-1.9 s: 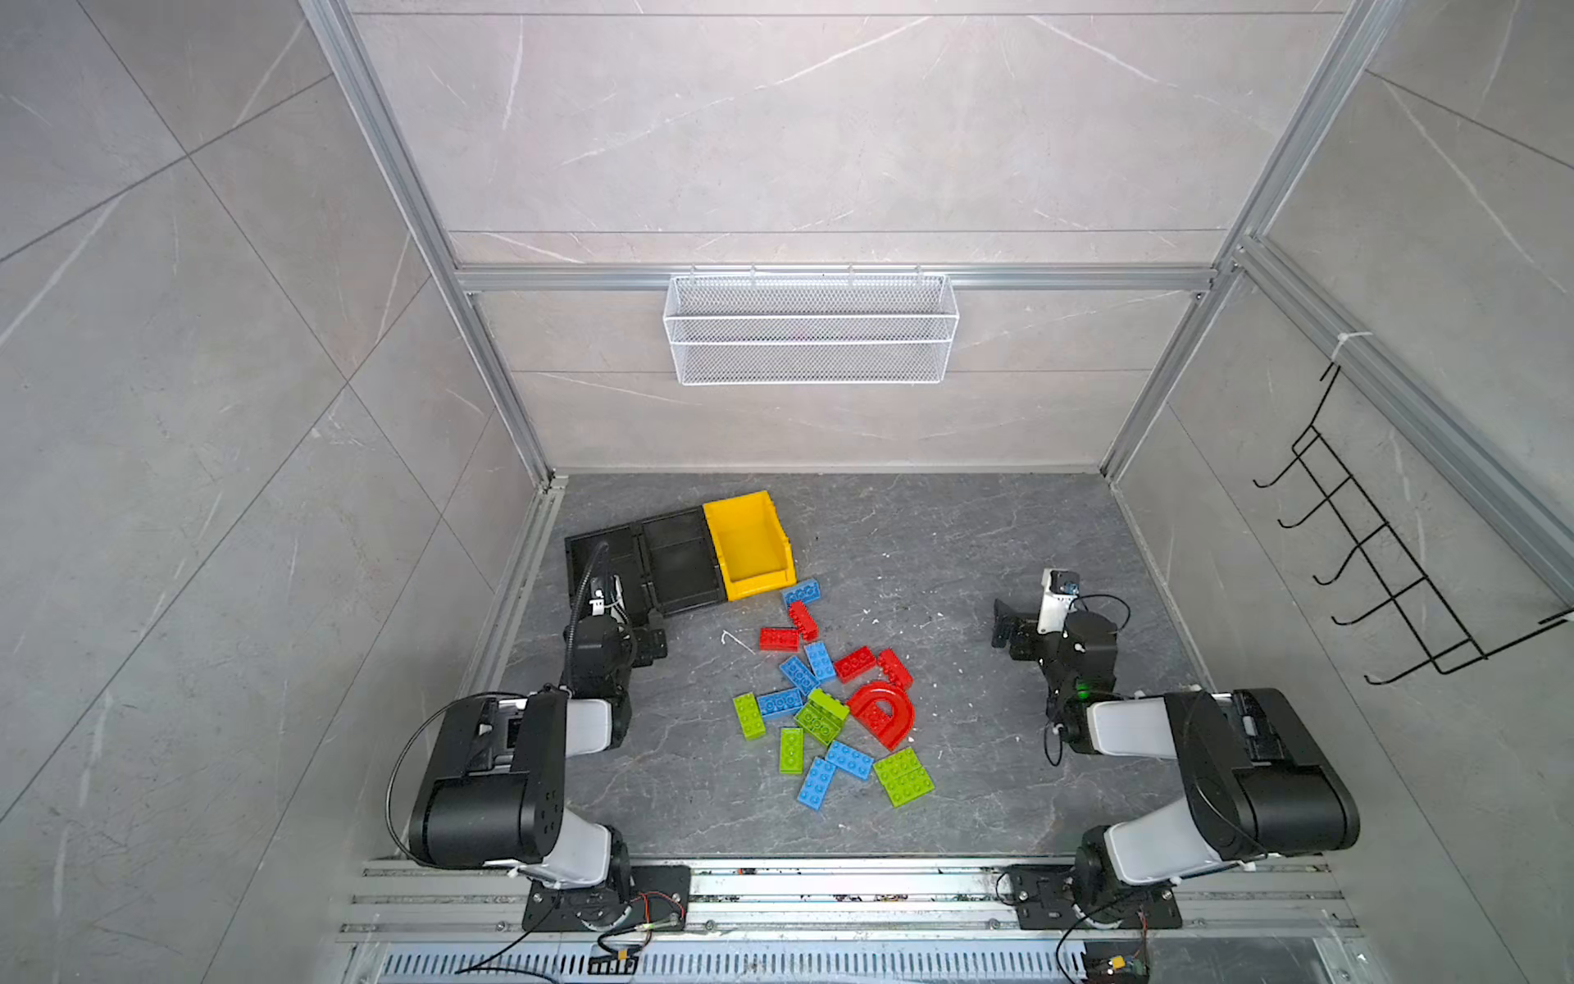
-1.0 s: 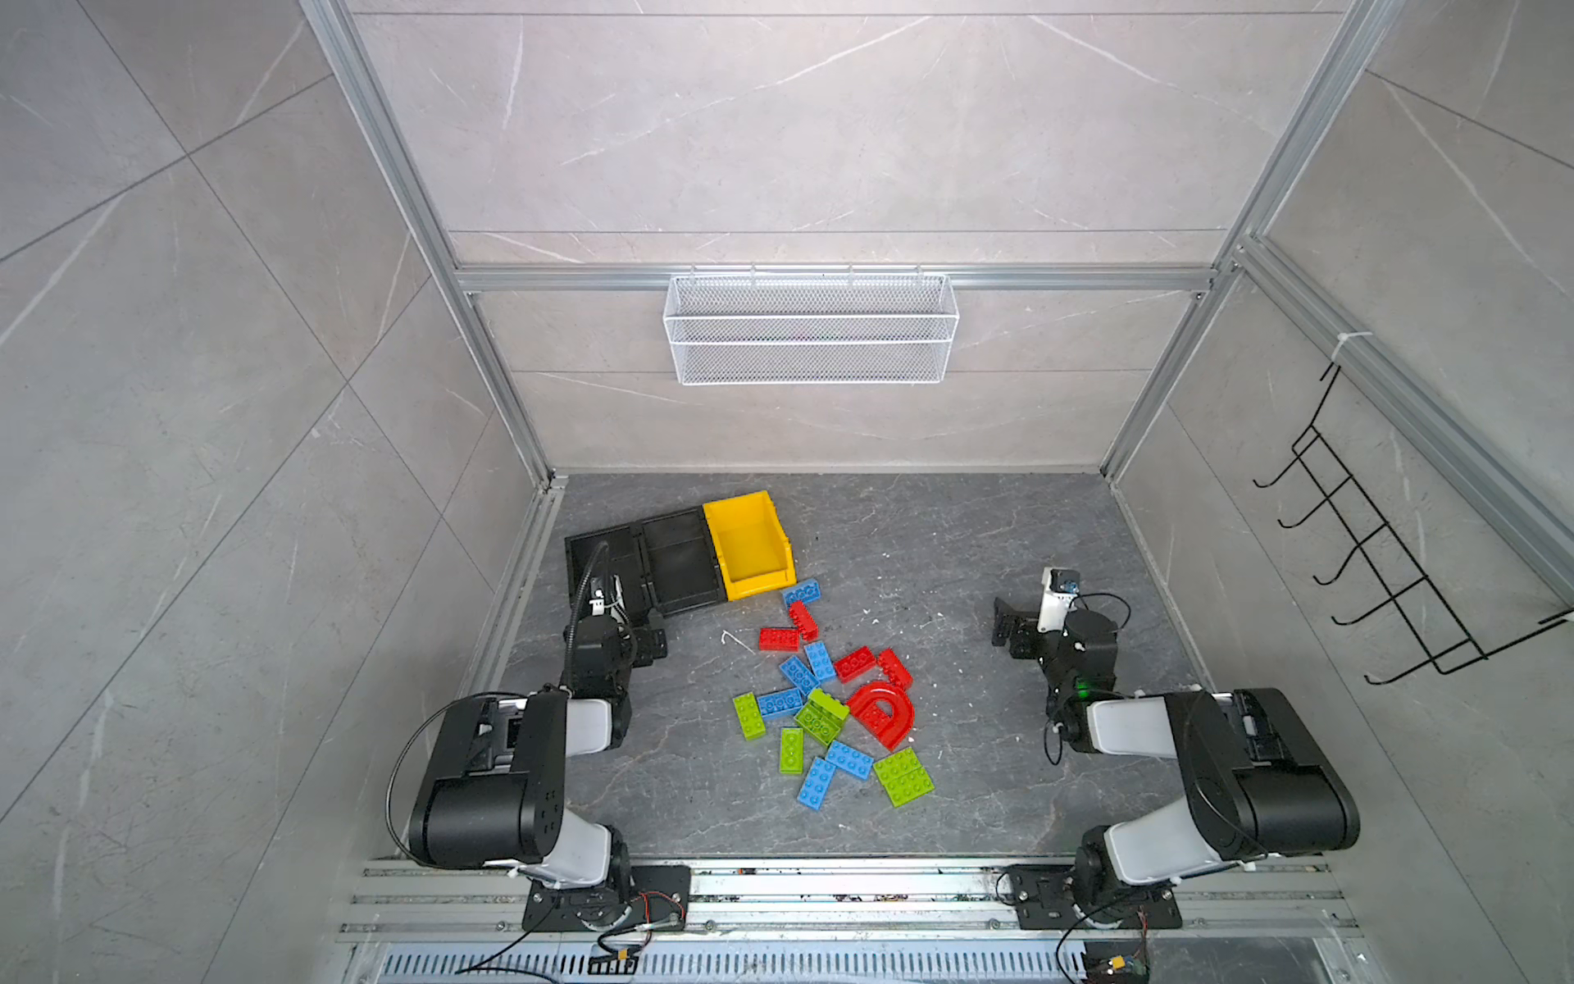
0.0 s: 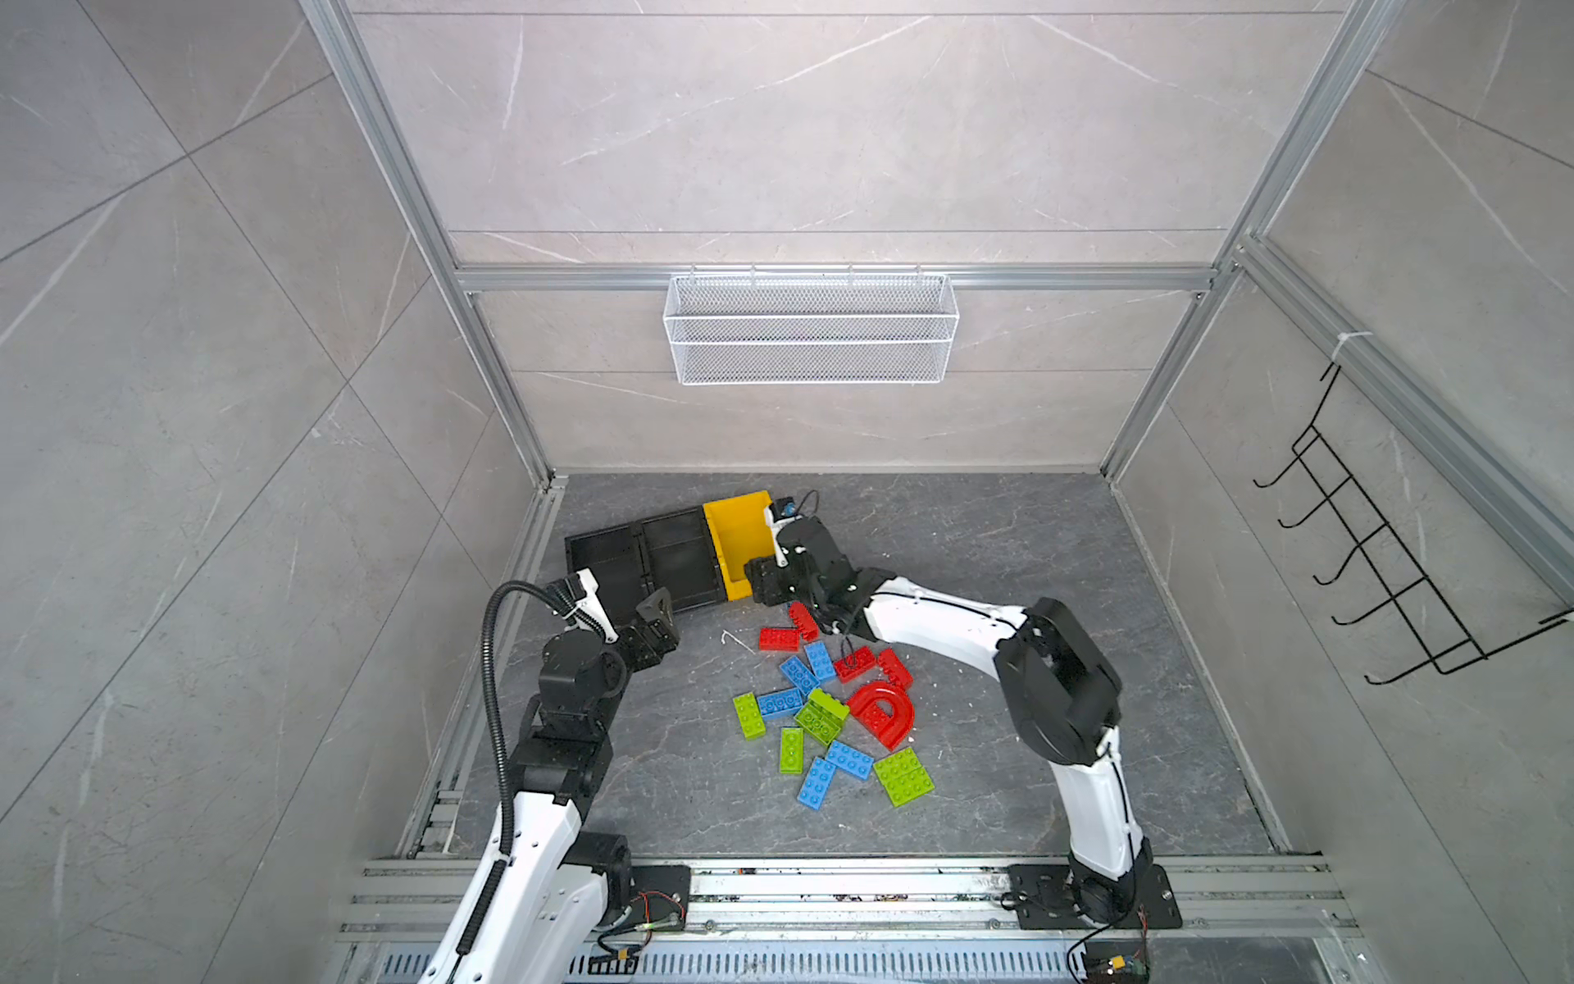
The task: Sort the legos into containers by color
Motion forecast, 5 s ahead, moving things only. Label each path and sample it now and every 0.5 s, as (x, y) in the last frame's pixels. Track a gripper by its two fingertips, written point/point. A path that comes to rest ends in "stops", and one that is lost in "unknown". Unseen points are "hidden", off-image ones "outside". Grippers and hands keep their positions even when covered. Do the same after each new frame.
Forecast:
black and yellow bin set: (681, 558) (681, 558) (684, 558) (695, 554) (736, 540) (820, 528) (913, 546) (939, 567) (949, 577) stops
left gripper: (662, 590)/(679, 632) (652, 595)/(672, 641) (649, 600)/(669, 647) (649, 598)/(669, 647) (649, 598)/(669, 647) (650, 598)/(669, 647) (653, 598)/(672, 647) (659, 601)/(677, 647) (672, 603)/(686, 647) (707, 607)/(715, 651) (720, 610)/(728, 654)
right gripper: (750, 598)/(745, 566) (713, 582)/(724, 561) (716, 575)/(728, 565) (729, 572)/(740, 562) (772, 548)/(780, 540) (853, 539)/(860, 532) (950, 563)/(955, 556) (972, 583)/(977, 575) (974, 593)/(976, 567) (882, 628)/(878, 588) (812, 646)/(803, 611)

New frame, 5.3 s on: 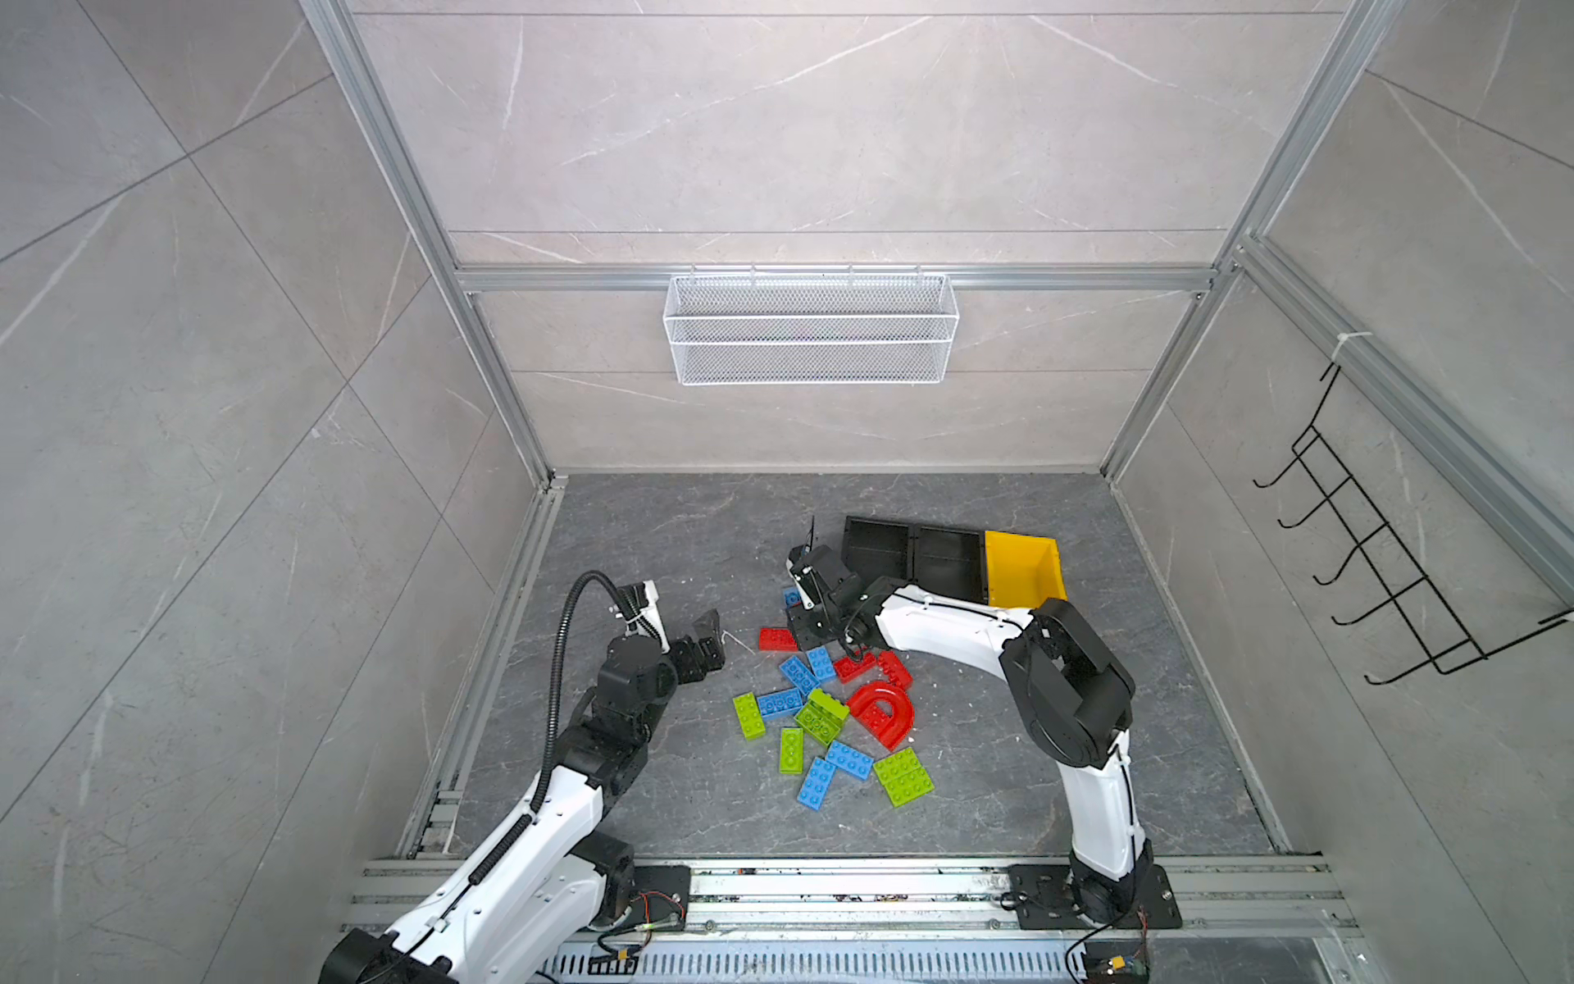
red lego brick: hidden hidden hidden hidden hidden hidden (842, 589) (955, 567) hidden hidden hidden
right gripper: (802, 642)/(792, 613) (805, 642)/(793, 613) (807, 642)/(794, 613) (807, 642)/(794, 610) (808, 643)/(796, 614) (813, 641)/(801, 613) (845, 617)/(839, 588) (953, 592)/(952, 564) (989, 591)/(990, 559) (954, 600)/(952, 561) (833, 626)/(824, 589)

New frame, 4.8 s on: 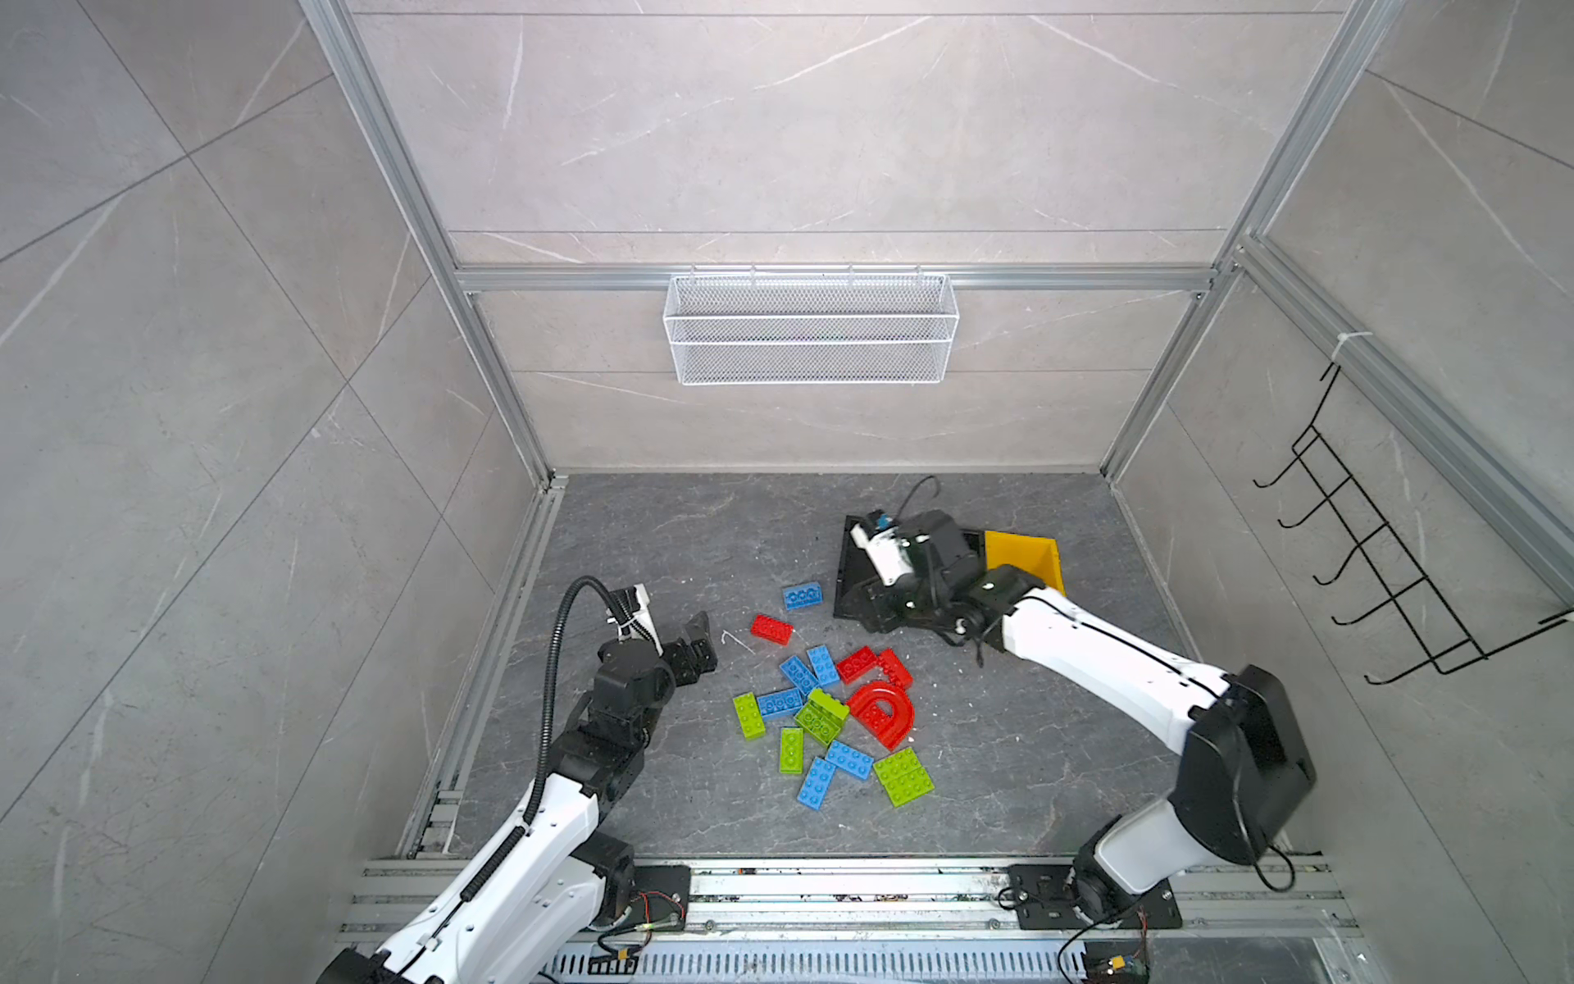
red lego brick: (770, 630) (770, 630) (770, 630) (770, 630) hidden (804, 595) (1008, 573) (1008, 585) (1008, 598) hidden hidden
right gripper: (856, 620)/(853, 581) (787, 637)/(767, 607) (763, 638)/(741, 608) (768, 645)/(746, 618) (772, 645)/(753, 620) (814, 613)/(799, 583) (1008, 590)/(1006, 561) (1009, 595)/(1008, 566) (1011, 599)/(1010, 572) (953, 612)/(950, 576) (906, 644)/(897, 607)

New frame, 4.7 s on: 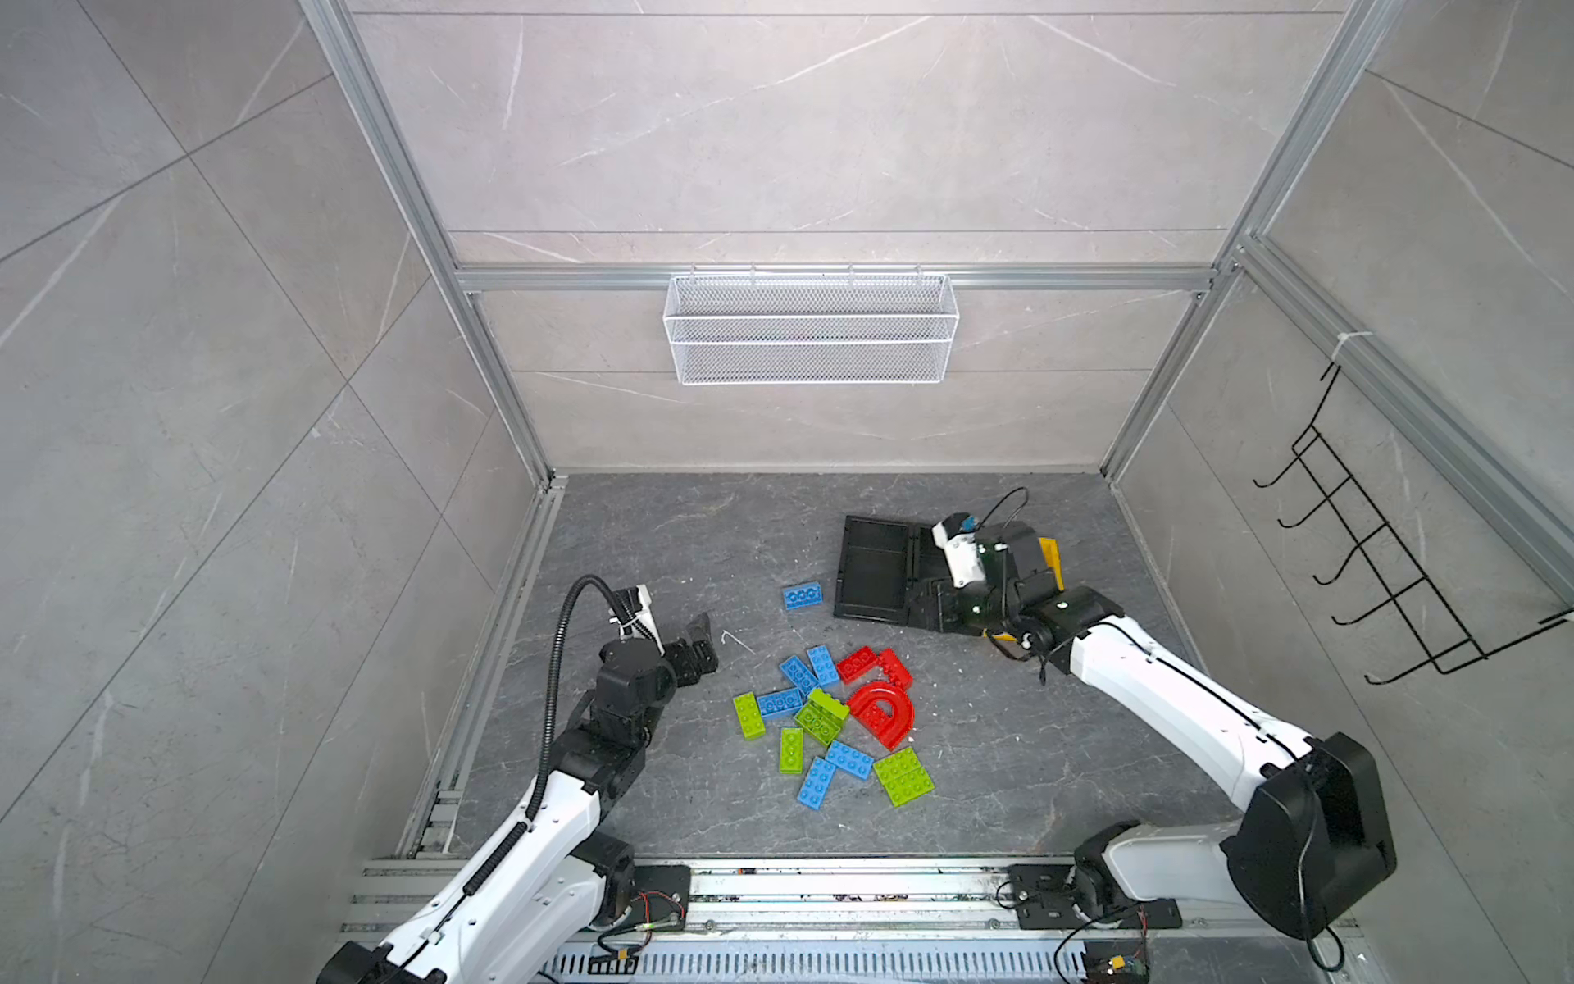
red lego brick: (895, 669) (895, 669) (895, 669) hidden hidden (1011, 581) hidden (1021, 585) stops
right gripper: (912, 622)/(908, 583) (901, 663)/(888, 628) (895, 684)/(879, 654) (904, 672)/(891, 645) (952, 634)/(944, 607) (1013, 597)/(1011, 570) (1007, 596)/(1006, 565) (943, 607)/(935, 570) (864, 668)/(850, 634) (854, 679)/(842, 643) (846, 672)/(835, 639)

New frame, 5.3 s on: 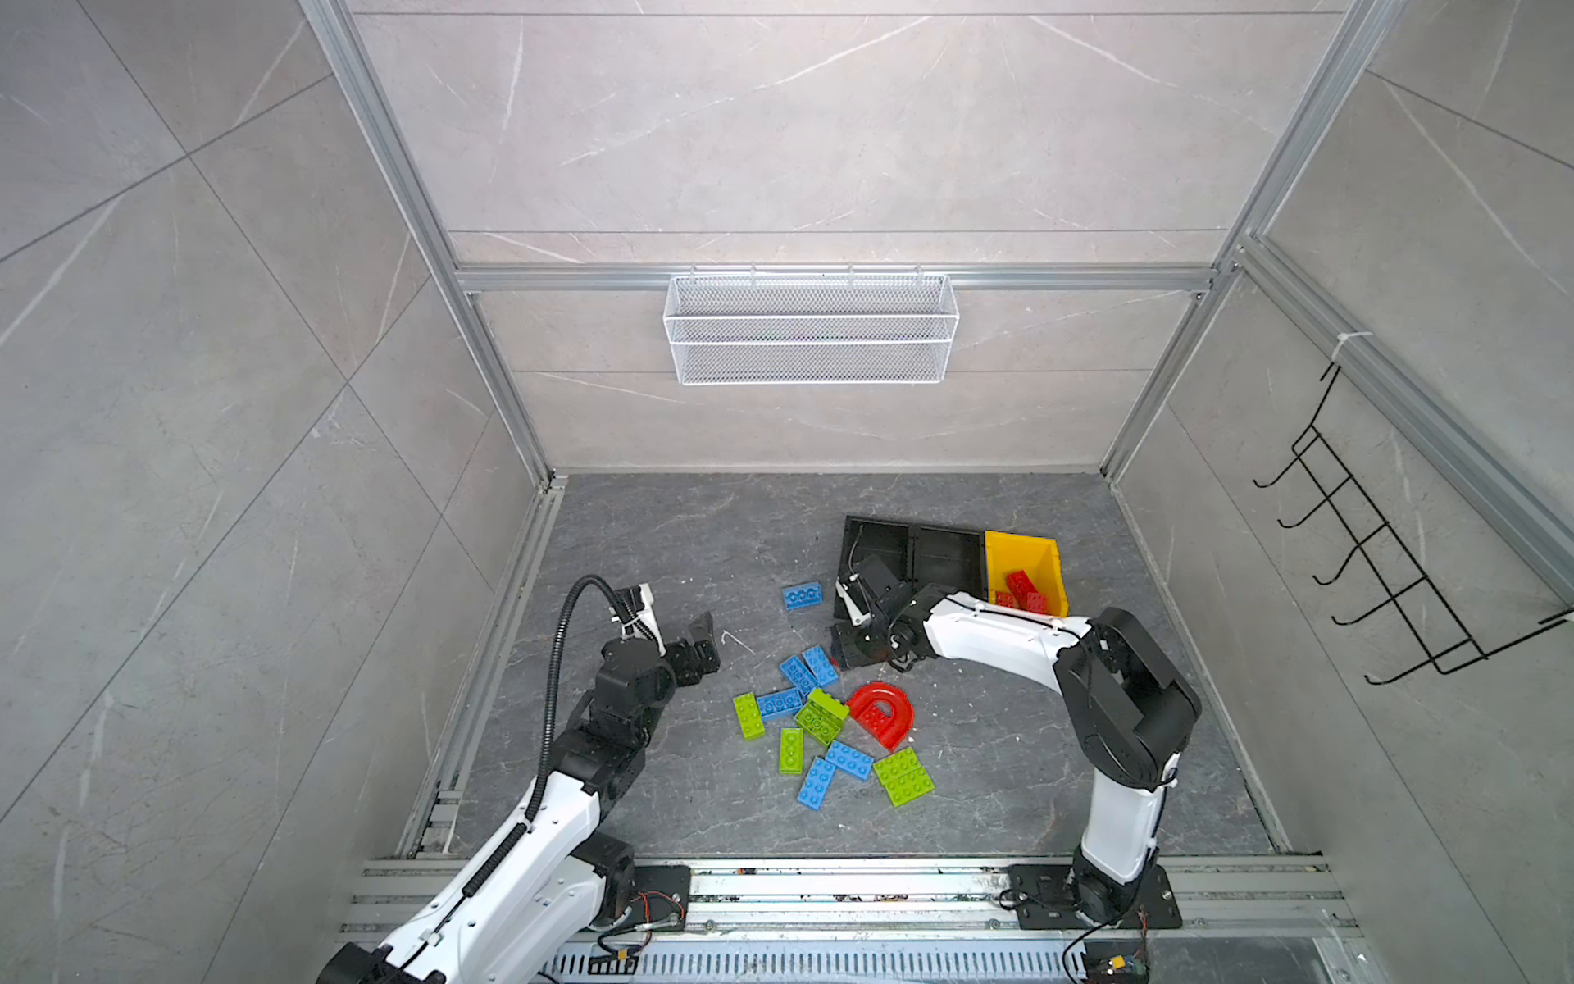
red lego brick: hidden (849, 654) hidden hidden hidden (912, 587) (1008, 563) hidden (1011, 595) hidden (1011, 595)
right gripper: (844, 667)/(834, 635) (851, 672)/(844, 635) (843, 665)/(837, 633) (843, 662)/(838, 634) (859, 655)/(852, 628) (912, 612)/(908, 585) (1002, 590)/(1002, 565) (1014, 598)/(1014, 569) (997, 607)/(995, 571) (913, 693)/(894, 659) (886, 731)/(867, 697)

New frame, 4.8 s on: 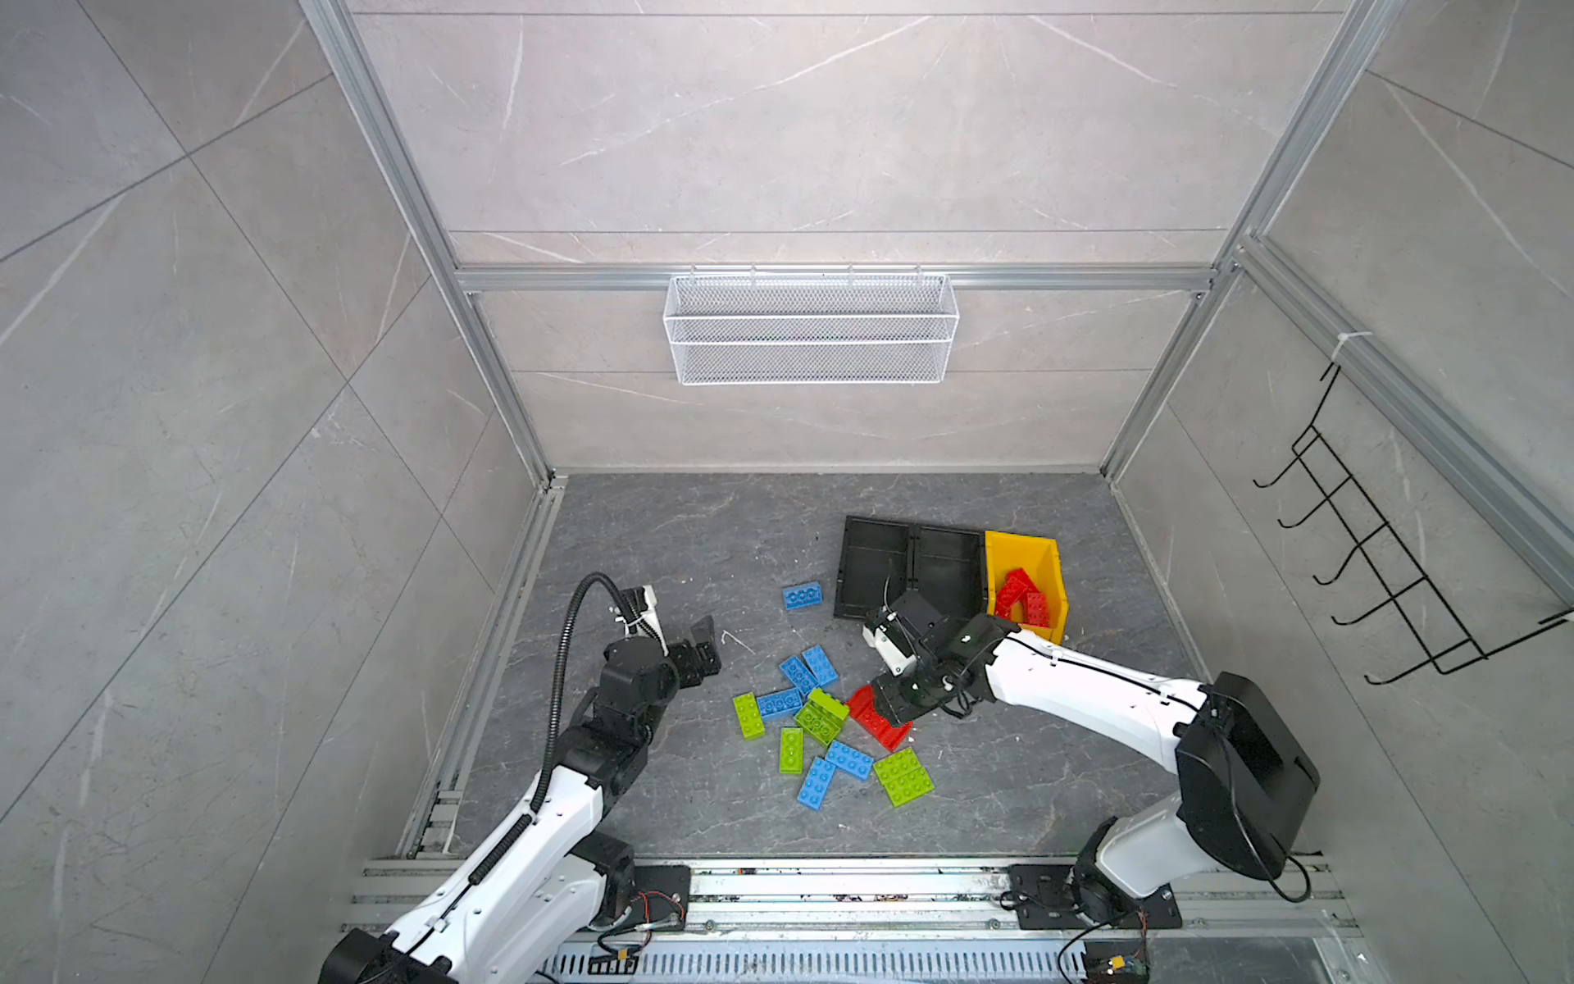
red lego arch: (880, 713) (880, 713) (876, 713) (874, 712) (892, 692) (924, 660) (997, 596) (1027, 581) (1025, 592) hidden (1023, 595)
right gripper: (890, 723)/(873, 689) (878, 748)/(856, 713) (876, 744)/(851, 716) (867, 734)/(847, 710) (886, 715)/(868, 689) (917, 682)/(903, 656) (982, 611)/(976, 586) (1013, 589)/(1010, 563) (1011, 585)/(1012, 553) (952, 665)/(932, 628) (893, 780)/(870, 736)

